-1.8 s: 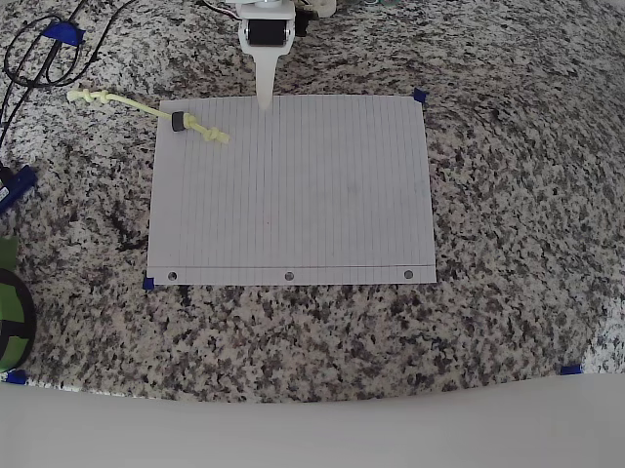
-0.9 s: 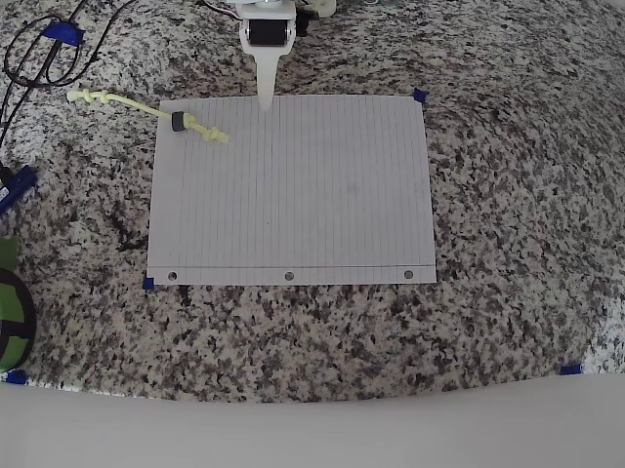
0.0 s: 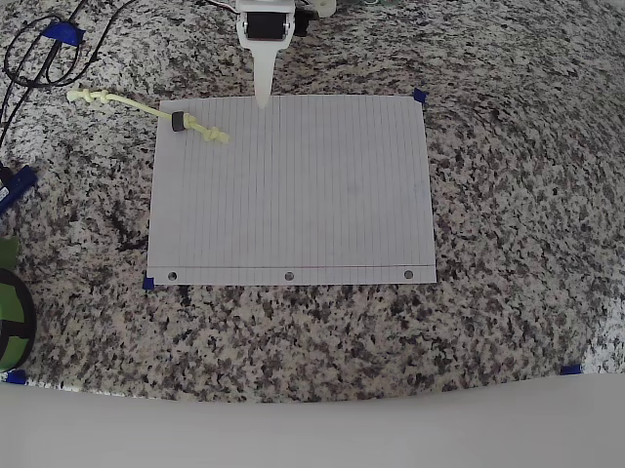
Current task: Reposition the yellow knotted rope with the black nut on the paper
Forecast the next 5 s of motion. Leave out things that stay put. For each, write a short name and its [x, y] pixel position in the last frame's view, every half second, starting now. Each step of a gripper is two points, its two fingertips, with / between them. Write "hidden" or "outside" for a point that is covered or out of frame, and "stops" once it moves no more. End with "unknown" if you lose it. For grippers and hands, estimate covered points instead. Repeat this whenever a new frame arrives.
yellow knotted rope with black nut: [152, 112] [152, 112] [152, 112] [152, 112] [152, 112] [152, 111] [153, 104] [168, 108] [176, 109] [158, 92] [153, 91]
white robot gripper: [262, 102]/[262, 108] [241, 106]/[240, 113] [228, 110]/[226, 118] [220, 120]/[214, 133] [214, 128]/[206, 148] [211, 129]/[207, 144] [211, 129]/[208, 138] [214, 113]/[211, 119] [202, 86]/[198, 91] [165, 56]/[159, 59] [151, 54]/[144, 57]

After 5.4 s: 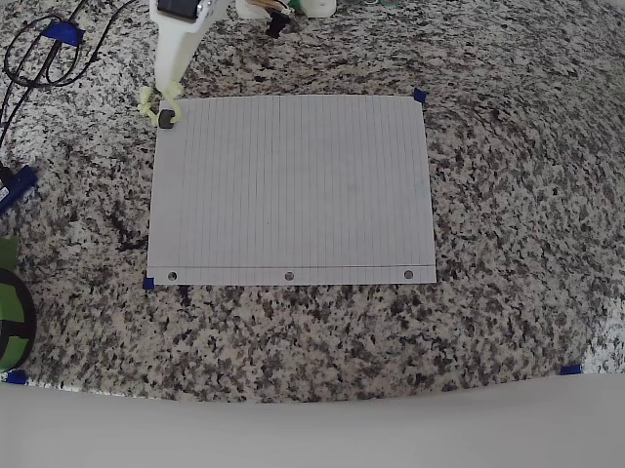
yellow knotted rope with black nut: [163, 108] [219, 119] [241, 128] [263, 137] [270, 140] stops
white robot gripper: [167, 87]/[161, 91] [269, 102]/[270, 108] [289, 104]/[296, 111] [309, 106]/[322, 114] [264, 117]/[264, 124] [232, 115]/[229, 122] [205, 113]/[197, 121] [202, 116]/[187, 127] [196, 117]/[182, 133] stops

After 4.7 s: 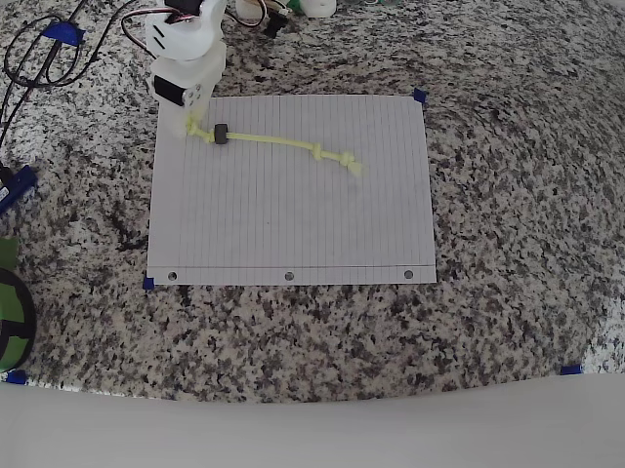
yellow knotted rope with black nut: [270, 140] [270, 140] [268, 140] [259, 138] [160, 120] [141, 105] [142, 113] [220, 146] [234, 139] [115, 101] [185, 135]
white robot gripper: [194, 118]/[181, 137] [193, 119]/[184, 135] [190, 117]/[179, 134] [185, 106]/[172, 118] [116, 71]/[98, 79] [95, 53]/[75, 62] [106, 68]/[89, 74] [186, 98]/[175, 105] [204, 83]/[197, 88] [107, 44]/[94, 48] [186, 83]/[179, 88]

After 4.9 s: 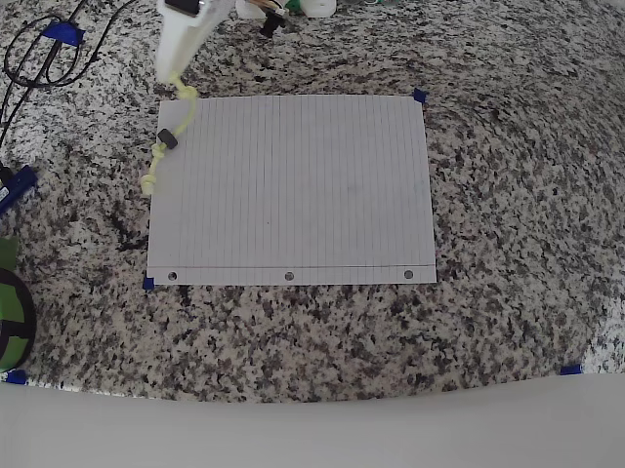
yellow knotted rope with black nut: [175, 133] [226, 146] [252, 152] [279, 158] [287, 158] [291, 157] stops
white robot gripper: [172, 78]/[163, 83] [242, 101]/[241, 108] [270, 106]/[273, 113] [298, 110]/[305, 118] [287, 112]/[292, 119] [266, 112]/[268, 120] [245, 113]/[244, 120] [250, 109]/[249, 116] [254, 106]/[253, 113] stops

